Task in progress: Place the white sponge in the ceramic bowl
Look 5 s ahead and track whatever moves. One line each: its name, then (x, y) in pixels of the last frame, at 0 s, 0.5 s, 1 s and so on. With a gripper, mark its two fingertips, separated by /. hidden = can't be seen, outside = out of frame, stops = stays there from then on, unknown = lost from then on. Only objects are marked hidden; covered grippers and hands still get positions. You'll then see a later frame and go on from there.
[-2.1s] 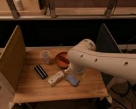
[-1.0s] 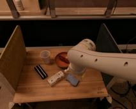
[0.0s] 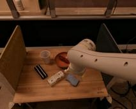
robot's right gripper: (69, 73)/(83, 79) (69, 74)/(85, 76) (70, 76)/(85, 73) (73, 76)/(87, 71) (81, 70)/(94, 65) (71, 69)/(83, 64) (71, 68)/(83, 63) (70, 70)/(81, 65) (69, 75)/(80, 70) (71, 77)/(81, 72) (68, 77)/(78, 71)

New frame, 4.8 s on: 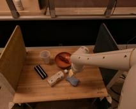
pale blue-white sponge: (73, 80) (73, 80) (73, 80) (73, 80) (73, 80) (72, 78) (72, 71) (70, 62) (68, 55) stops
robot's right gripper: (70, 77)/(80, 71) (66, 82)/(75, 75) (69, 82)/(78, 76) (70, 83)/(79, 76) (70, 84)/(77, 79) (72, 79)/(74, 78) (72, 71)/(73, 70) (70, 63)/(71, 62) (68, 55)/(69, 55) (68, 55)/(69, 55) (65, 58)/(72, 52)

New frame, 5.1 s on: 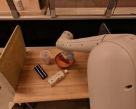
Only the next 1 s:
pale blue-white sponge: (69, 55) (69, 54) (69, 59)

